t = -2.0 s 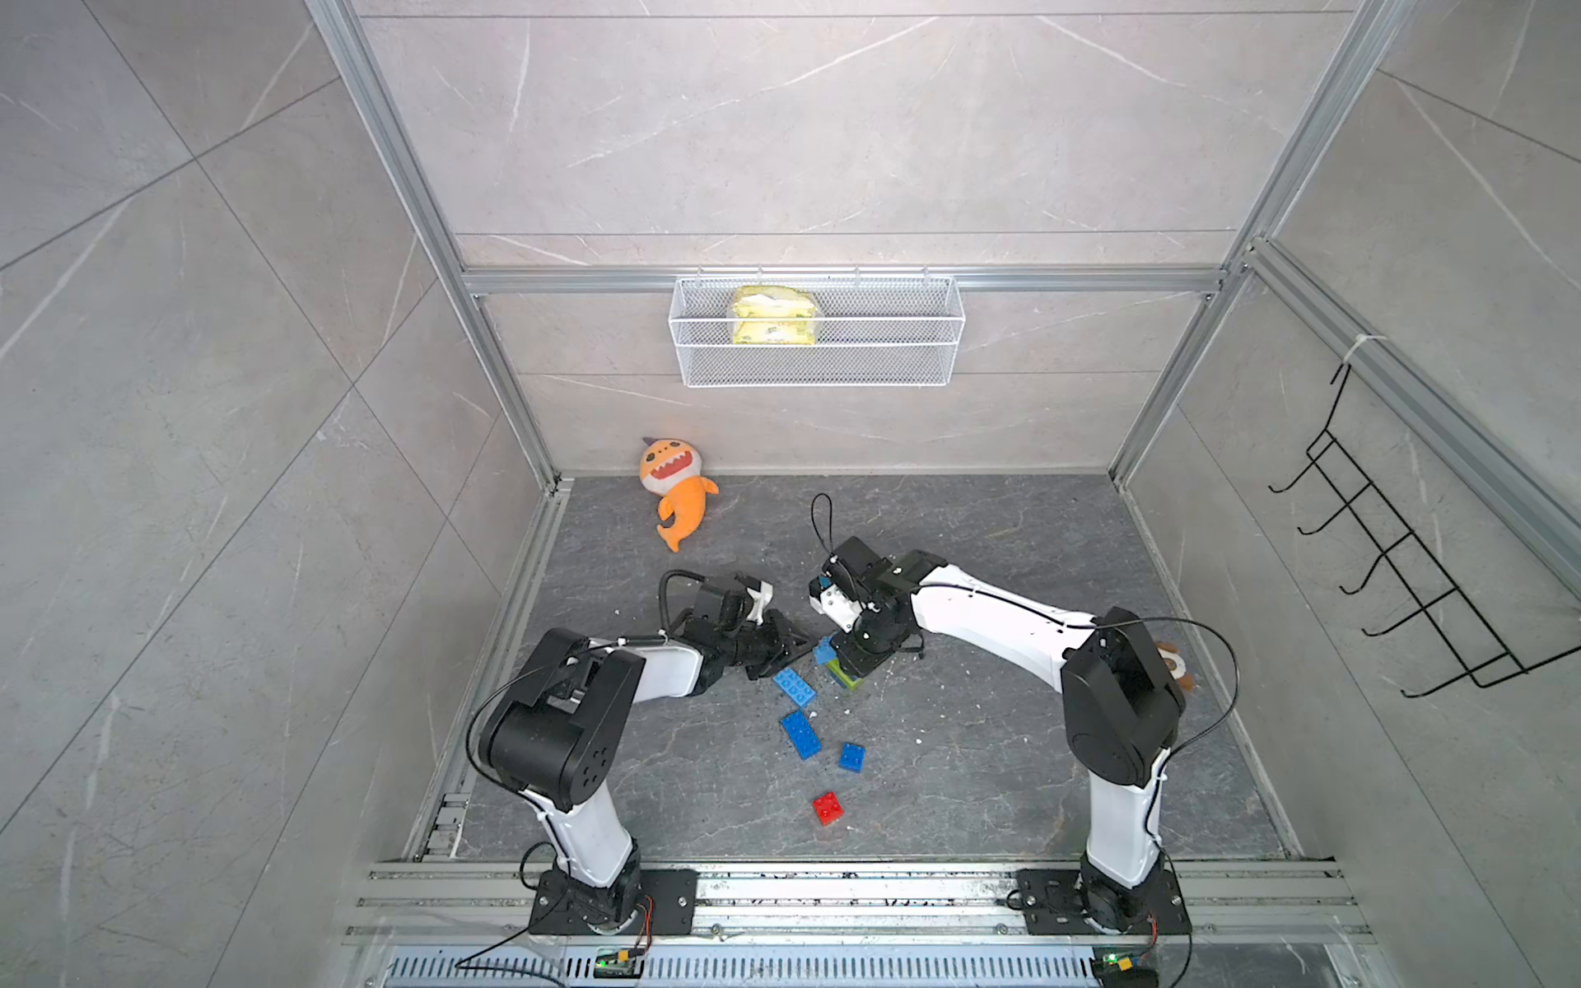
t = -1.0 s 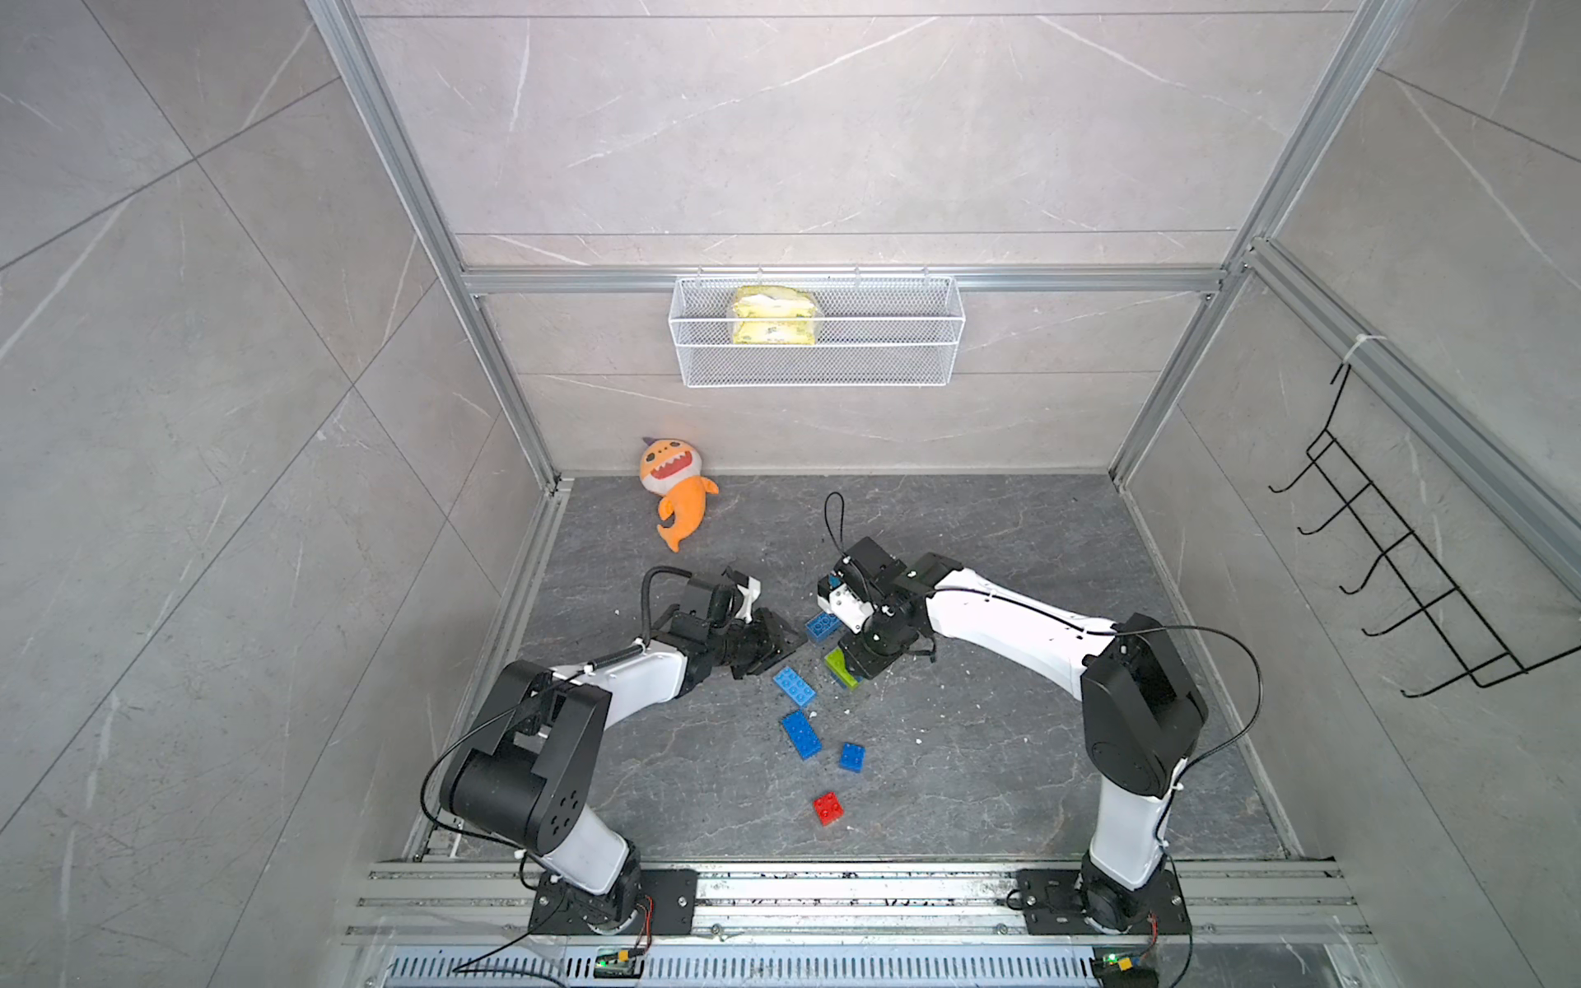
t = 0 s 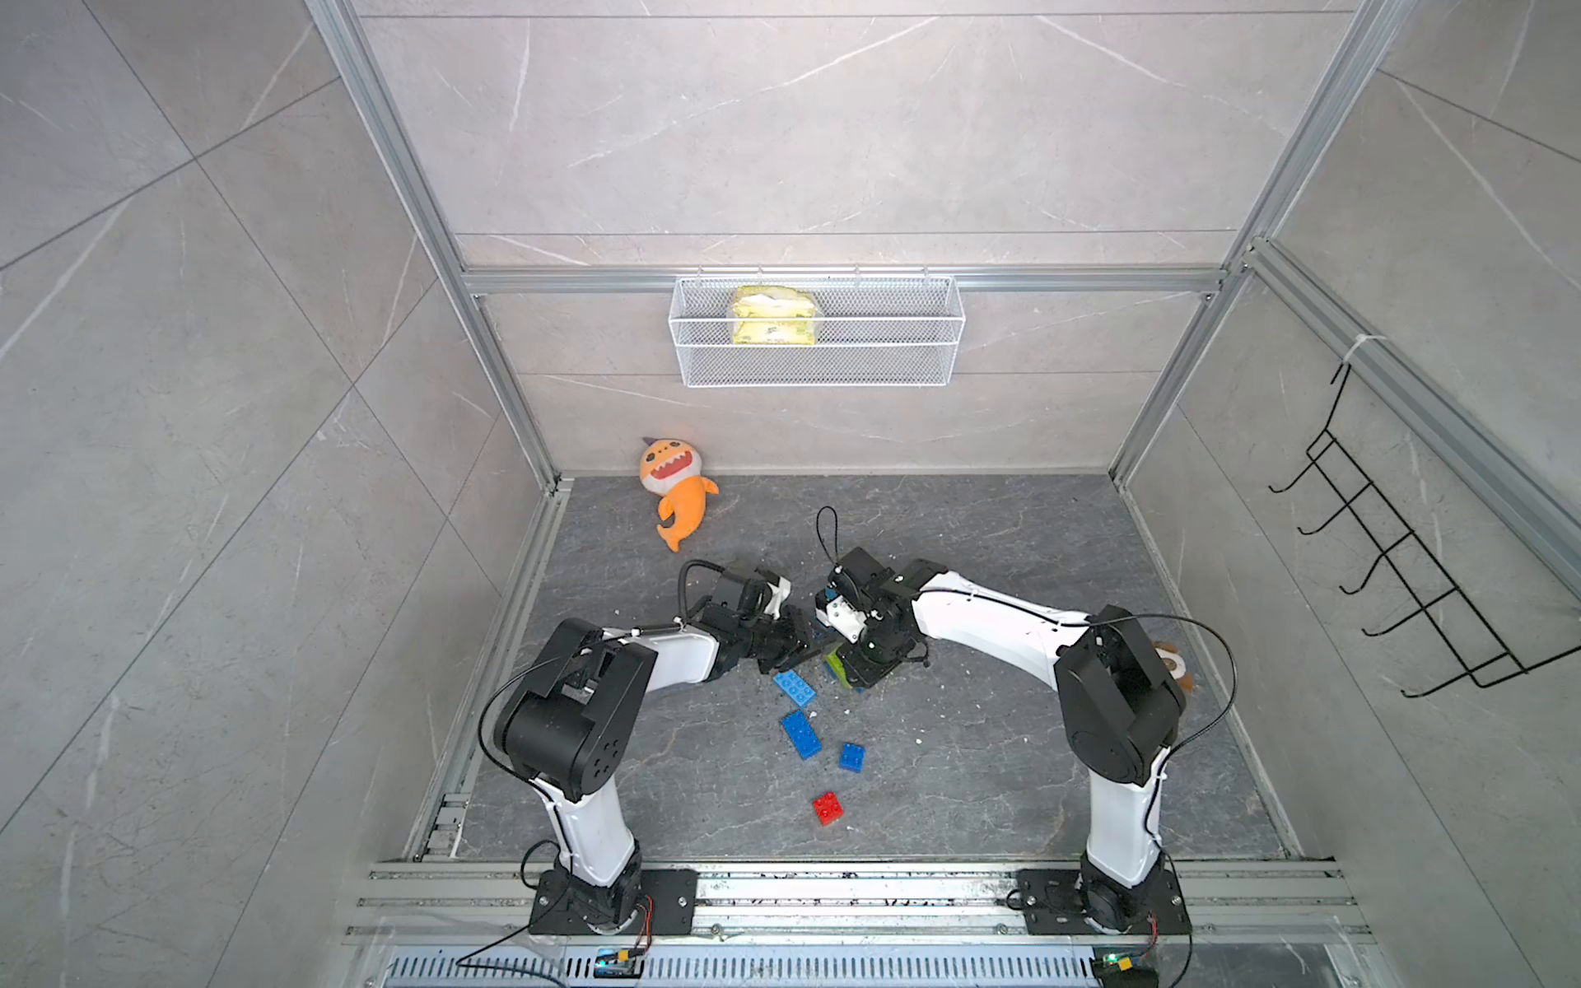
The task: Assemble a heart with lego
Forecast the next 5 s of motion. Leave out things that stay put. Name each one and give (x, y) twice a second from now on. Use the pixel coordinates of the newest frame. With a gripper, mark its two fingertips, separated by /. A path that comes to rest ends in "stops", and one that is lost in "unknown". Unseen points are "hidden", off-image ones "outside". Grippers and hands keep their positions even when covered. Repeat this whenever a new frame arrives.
robot's right gripper: (852, 681)/(866, 670) (887, 672)/(902, 663) (881, 678)/(897, 670) (850, 660)/(865, 651) (846, 670)/(860, 660) (842, 671)/(856, 661) (837, 677)/(853, 667) (836, 674)/(853, 668) (836, 676)/(852, 669) (835, 675)/(852, 669) (857, 671)/(874, 666)

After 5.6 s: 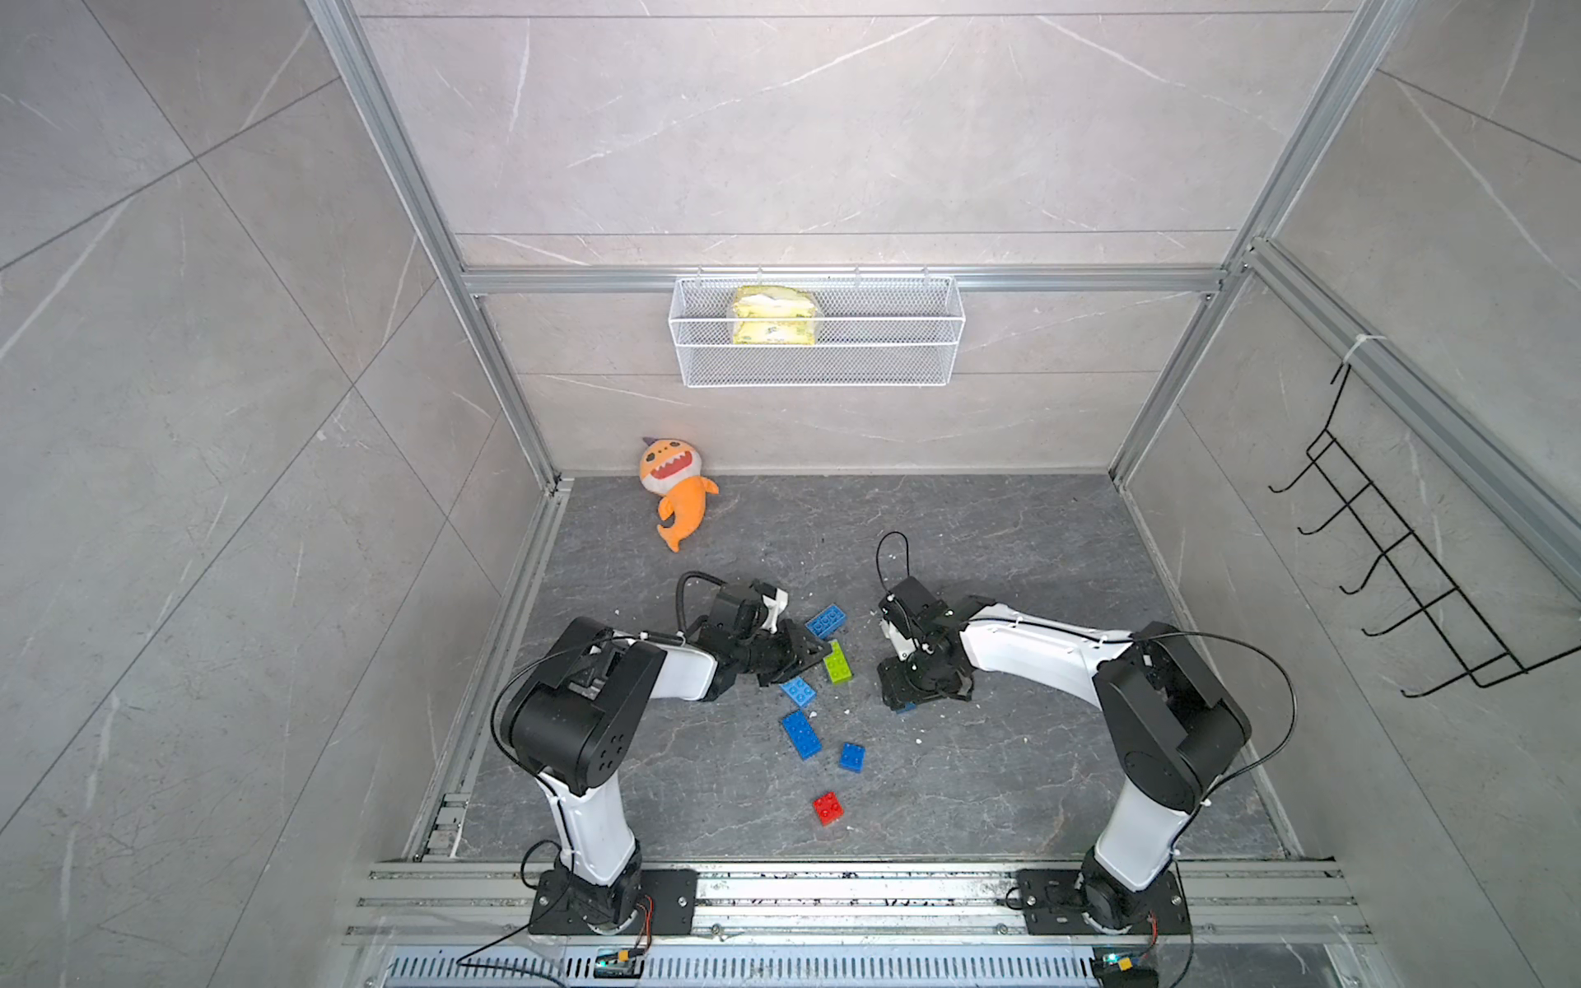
robot's right gripper: (885, 701)/(919, 693) (896, 704)/(917, 699) (879, 696)/(896, 689) (845, 668)/(862, 660) stops

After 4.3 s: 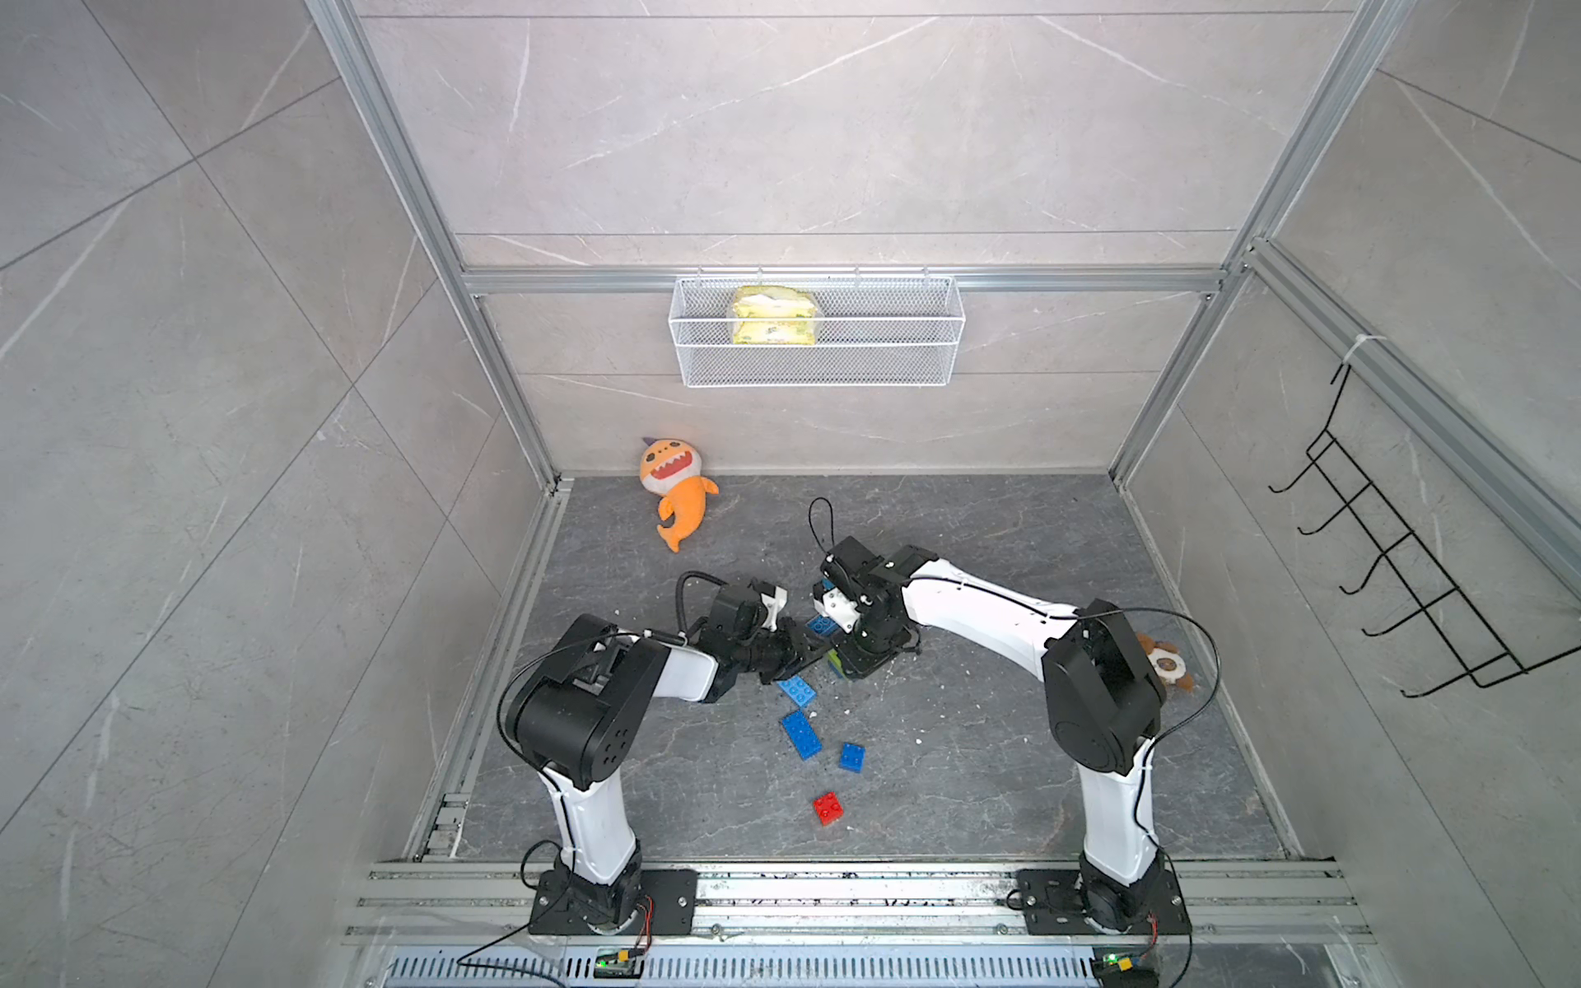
robot's left gripper: (822, 654)/(831, 646) (823, 653)/(832, 645) (823, 653)/(832, 645) (824, 653)/(832, 645) (824, 653)/(833, 645) (822, 655)/(831, 647) (814, 656)/(827, 645) (788, 654)/(803, 642) (765, 670)/(788, 659) (769, 676)/(800, 666) (774, 685)/(805, 677)
robot's right gripper: (850, 675)/(864, 665) (849, 675)/(863, 665) (847, 675)/(862, 666) (852, 678)/(867, 669) (852, 679)/(867, 670) (853, 682)/(877, 667) (857, 651)/(883, 636) (805, 593)/(831, 581) (811, 613)/(837, 602) (824, 615)/(851, 605) (838, 611)/(865, 599)

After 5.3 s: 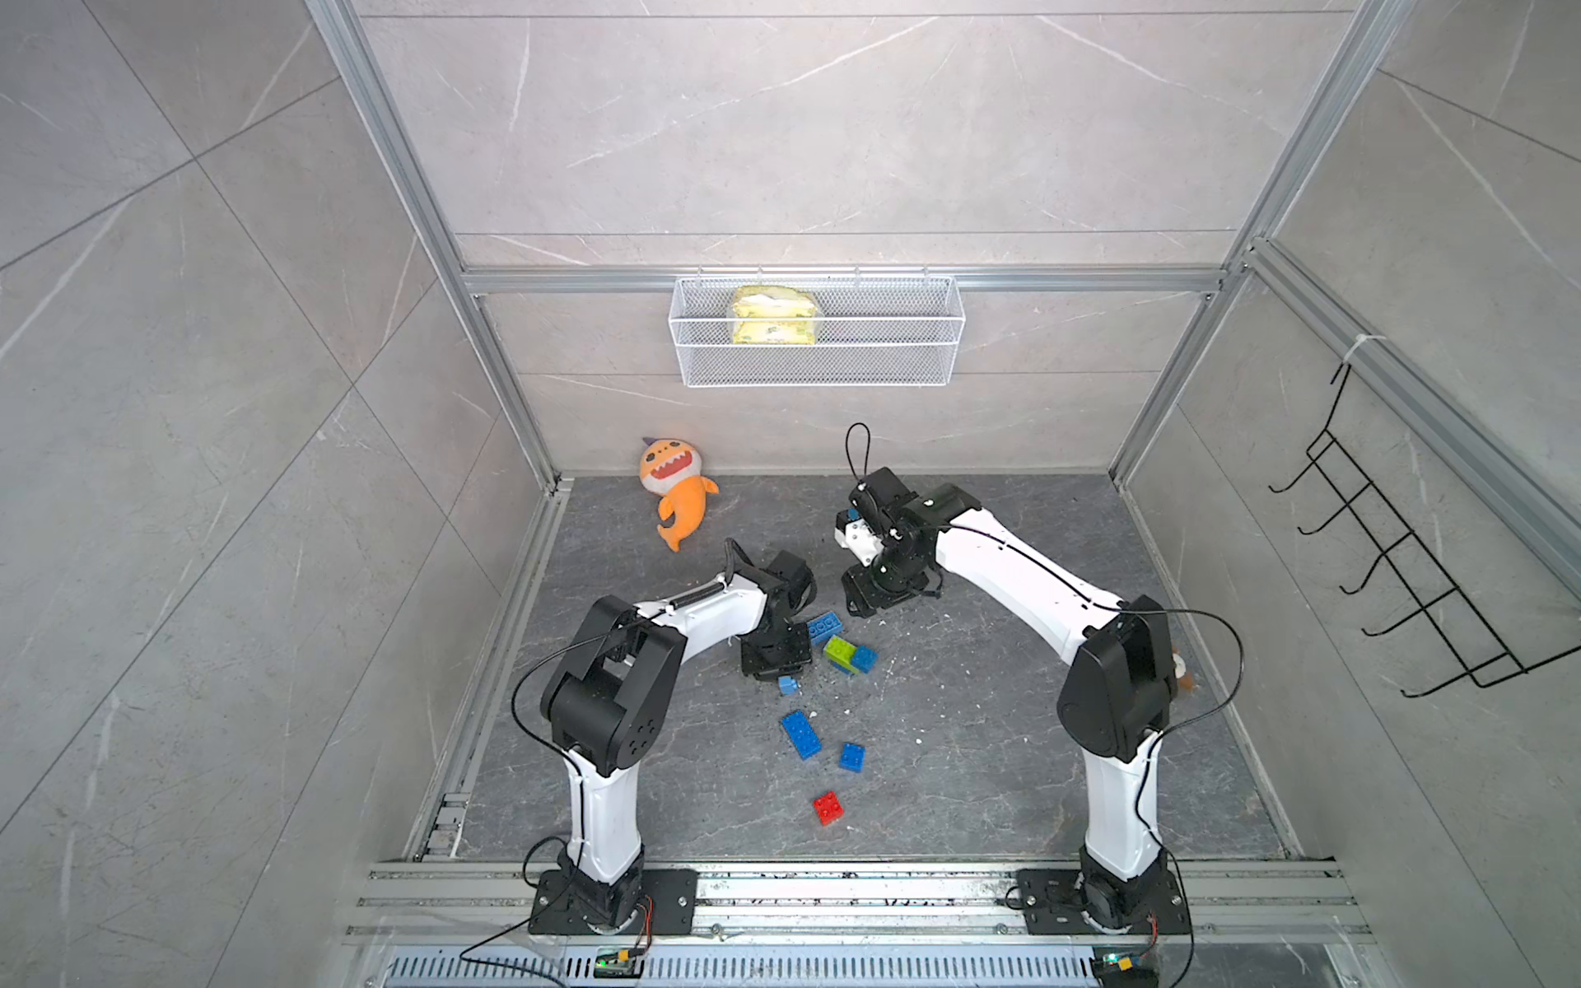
long light blue brick: (788, 677) (796, 644) (807, 638) (815, 647) (830, 653) (884, 676) (959, 714) (960, 717) (957, 718) (954, 716) (936, 685)
robot's left gripper: (783, 679)/(796, 676) (801, 647)/(813, 646) (818, 634)/(828, 636) (819, 640)/(830, 643) (821, 643)/(832, 647) (807, 630)/(840, 638) (804, 639)/(837, 643) (802, 649)/(836, 650) (802, 650)/(836, 651) (801, 651)/(835, 651) (792, 655)/(822, 652)
robot's right gripper: (851, 612)/(879, 599) (843, 635)/(870, 630) (806, 621)/(828, 625) (802, 623)/(826, 626) (804, 627)/(821, 627) (893, 620)/(911, 620) (934, 702)/(960, 695) (941, 718)/(971, 709) (943, 720)/(967, 712) (939, 719)/(962, 711) (934, 701)/(952, 695)

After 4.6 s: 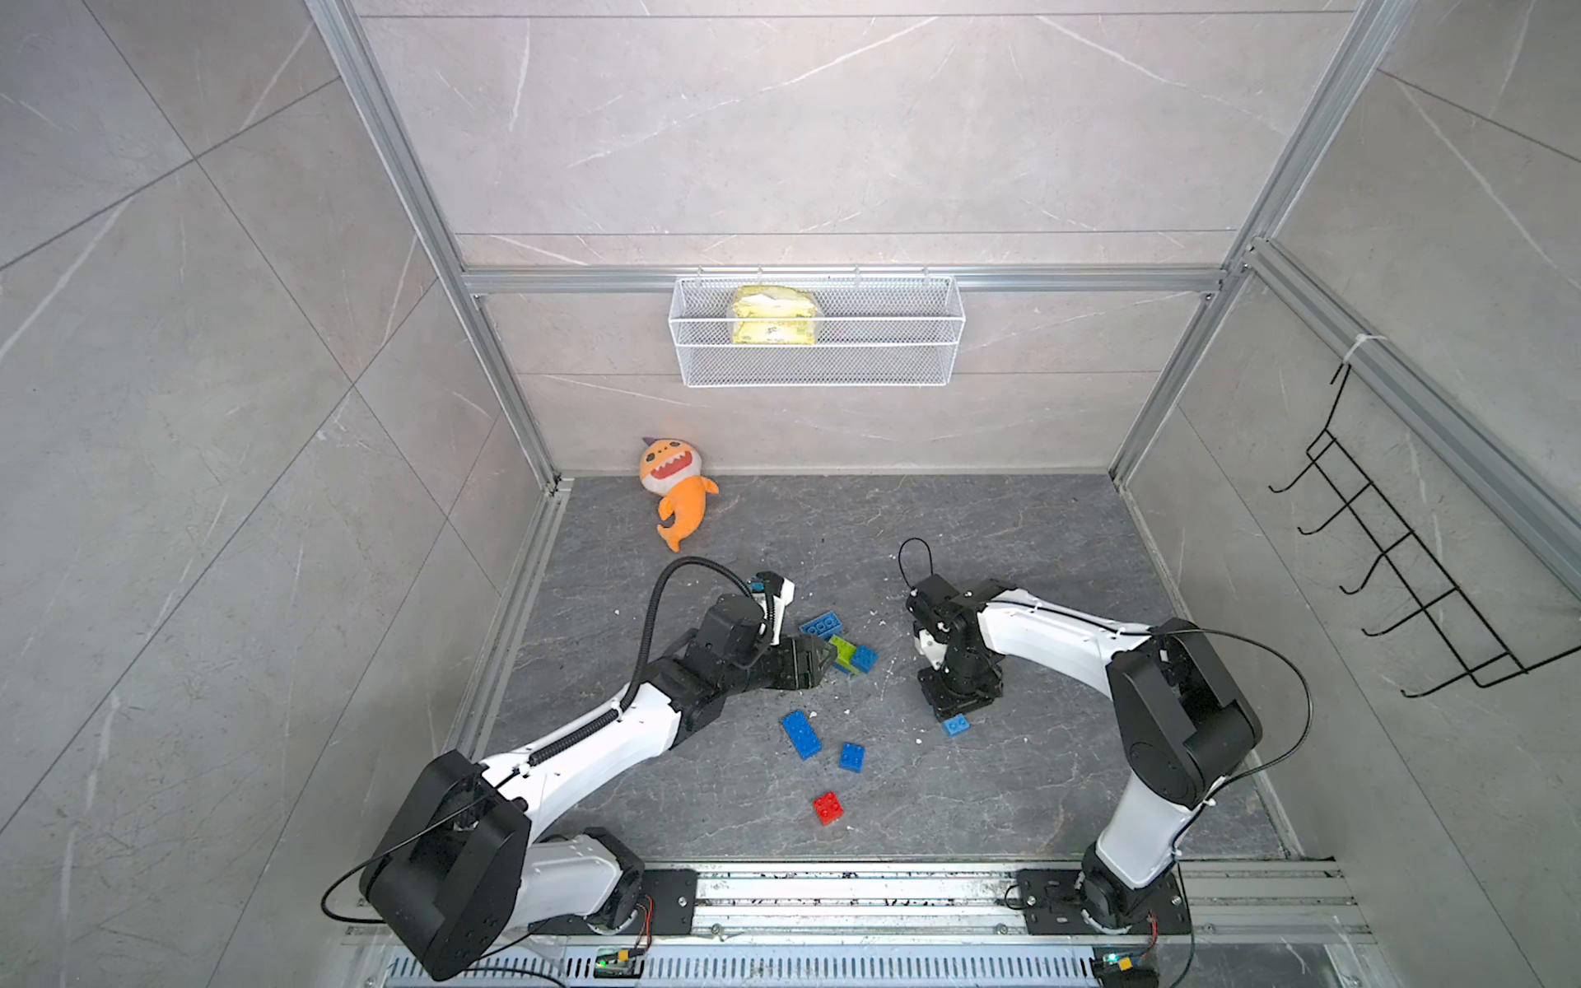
long light blue brick: (954, 716) (931, 677) (841, 640) (831, 640) (838, 648) (837, 647) (835, 647) (835, 647) (833, 647) hidden hidden
robot's left gripper: (801, 651)/(835, 651) (784, 659)/(811, 651) (793, 662)/(810, 651) (787, 672)/(804, 661) (787, 673)/(804, 661) (787, 673)/(805, 661) (787, 673)/(805, 661) (787, 672)/(805, 660) (786, 670)/(803, 658) (770, 674)/(788, 662) (730, 689)/(748, 673)
robot's right gripper: (940, 719)/(960, 712) (921, 675)/(938, 669) (832, 625)/(845, 614) (827, 641)/(838, 628) (833, 651)/(843, 637) (836, 646)/(846, 633) (837, 649)/(847, 636) (839, 654)/(849, 641) (838, 672)/(856, 653) (843, 651)/(866, 629) (799, 743)/(826, 720)

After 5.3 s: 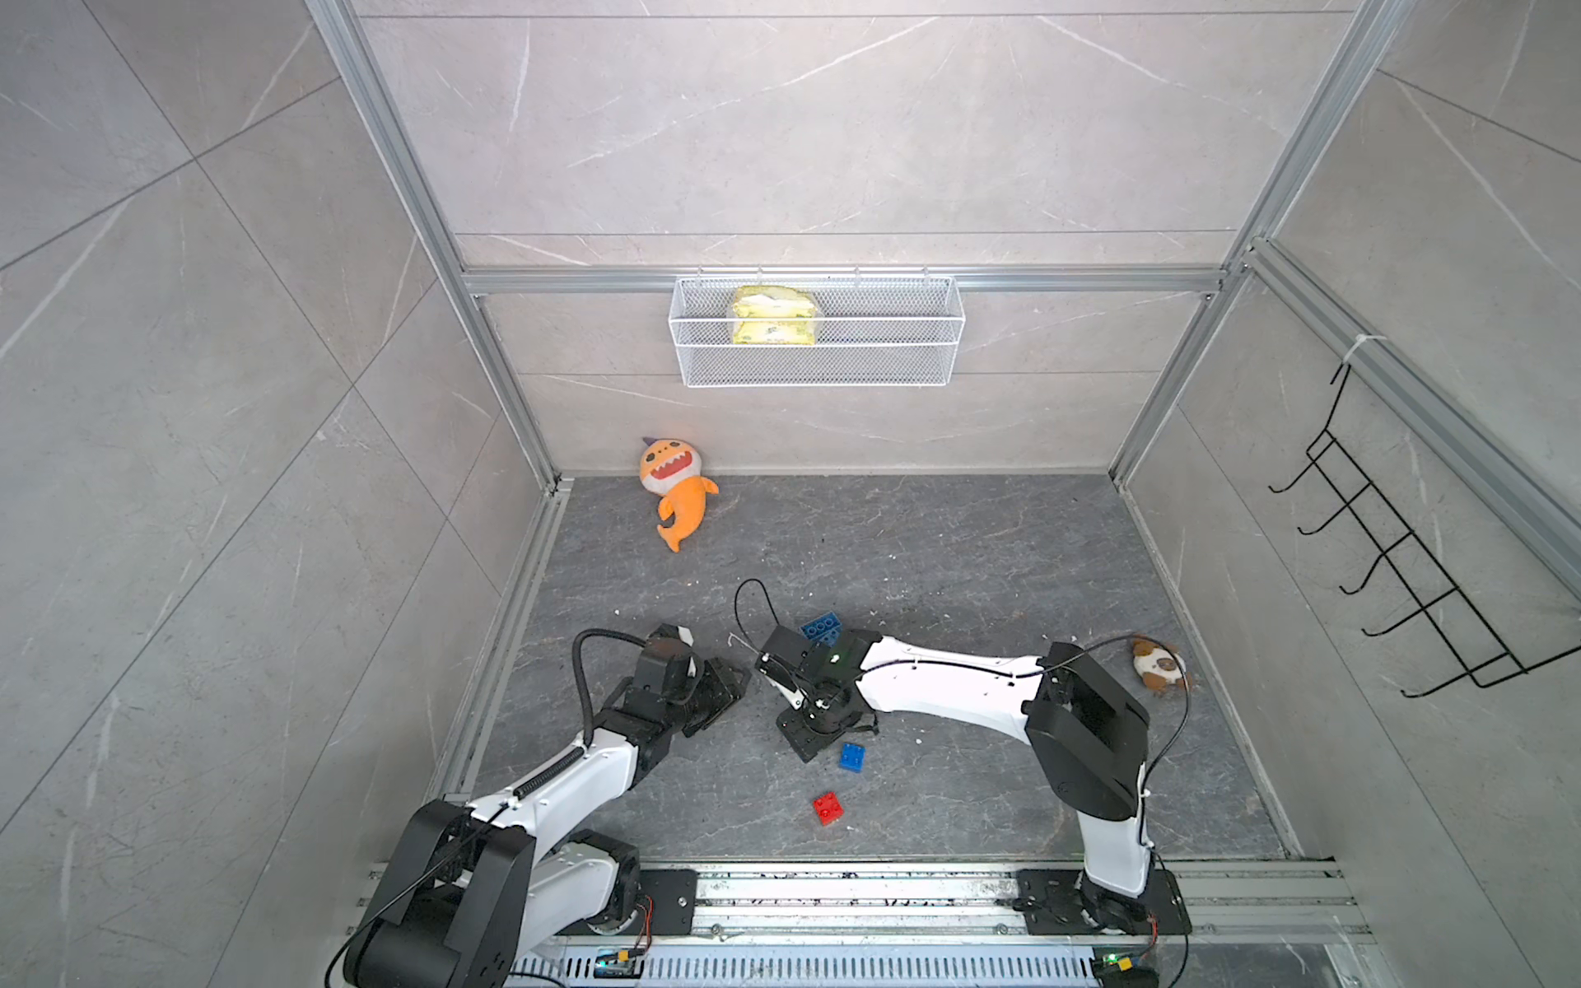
long dark blue brick: hidden (800, 734) hidden hidden (800, 736) (800, 736) (846, 669) (867, 660) stops
robot's left gripper: (730, 690)/(748, 673) (730, 689)/(748, 673) (730, 689)/(748, 673) (730, 689)/(748, 673) (730, 690)/(749, 673) (730, 691)/(749, 674) (761, 665)/(782, 646) (800, 631)/(815, 614) (820, 637)/(832, 623) stops
robot's right gripper: (795, 747)/(822, 726) (785, 746)/(809, 728) (786, 747)/(808, 730) (787, 747)/(811, 728) (782, 739)/(802, 723) (785, 739)/(800, 726) (831, 652)/(849, 643) (868, 665)/(883, 655) stops

